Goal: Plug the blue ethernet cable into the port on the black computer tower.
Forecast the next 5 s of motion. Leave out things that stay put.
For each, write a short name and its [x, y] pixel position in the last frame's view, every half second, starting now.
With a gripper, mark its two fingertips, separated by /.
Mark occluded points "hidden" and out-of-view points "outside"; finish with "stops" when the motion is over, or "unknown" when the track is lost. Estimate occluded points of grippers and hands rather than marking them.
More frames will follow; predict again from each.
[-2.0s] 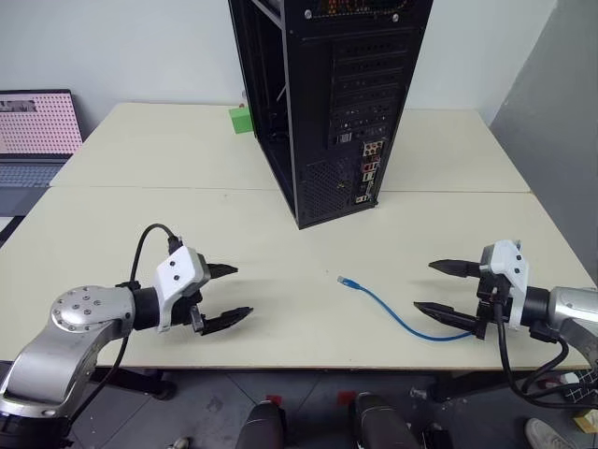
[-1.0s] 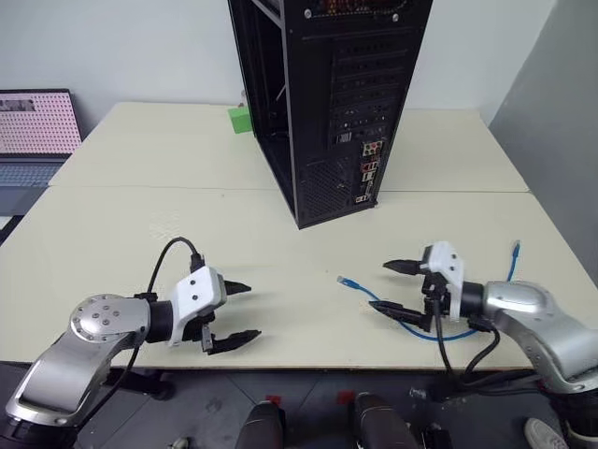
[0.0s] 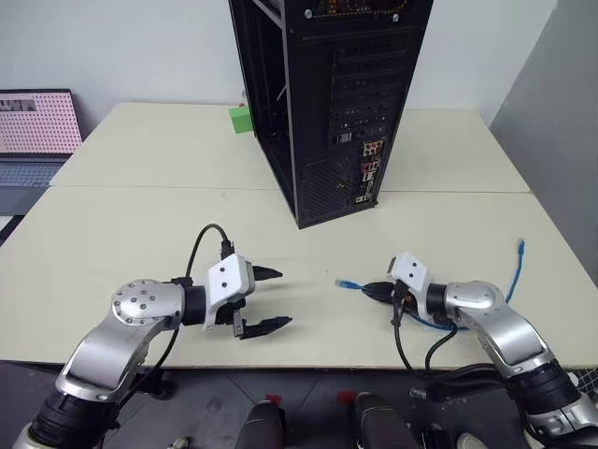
blue ethernet cable: [447, 327] [425, 313] [420, 313] [420, 313] [426, 319] [429, 322] [429, 316] [429, 320] [434, 299] [438, 279] [441, 271]
left gripper: [283, 274]/[292, 318] [302, 263]/[310, 304] [314, 270]/[318, 297] [316, 281]/[316, 289] [322, 274]/[322, 283] [331, 276]/[327, 287] [330, 271]/[326, 283] [330, 273]/[326, 284] [317, 246]/[334, 262] [305, 220]/[343, 239] [299, 208]/[339, 221]
right gripper: [363, 286]/[362, 290] [342, 280]/[341, 285] [335, 282]/[335, 286] [334, 283]/[334, 287] [358, 264]/[353, 296] [345, 267]/[337, 290] [335, 275]/[328, 292] [333, 278]/[328, 286] [358, 234]/[354, 241] [384, 191]/[380, 196] [385, 175]/[381, 181]

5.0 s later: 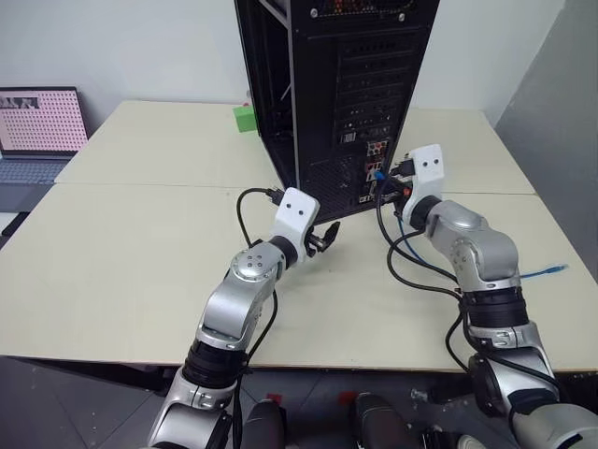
blue ethernet cable: [441, 271] [440, 270] [439, 270] [438, 269] [438, 269] [436, 269] [435, 268] [430, 265] [426, 263] [428, 264] [432, 266]
left gripper: [299, 208]/[339, 221] [302, 208]/[342, 222] [304, 208]/[344, 223] [307, 209]/[347, 225] [307, 210]/[348, 225] [307, 210]/[349, 226] [307, 210]/[348, 225] [307, 209]/[347, 225] [307, 209]/[347, 225] [299, 206]/[339, 224] [286, 202]/[326, 224]
right gripper: [385, 175]/[381, 181] [383, 173]/[379, 179] [383, 173]/[379, 179] [382, 173]/[378, 179] [382, 174]/[378, 180] [380, 171]/[377, 177] [377, 170]/[373, 176] [372, 169]/[368, 174] [368, 168]/[364, 173] [382, 171]/[369, 182] [406, 177]/[379, 195]

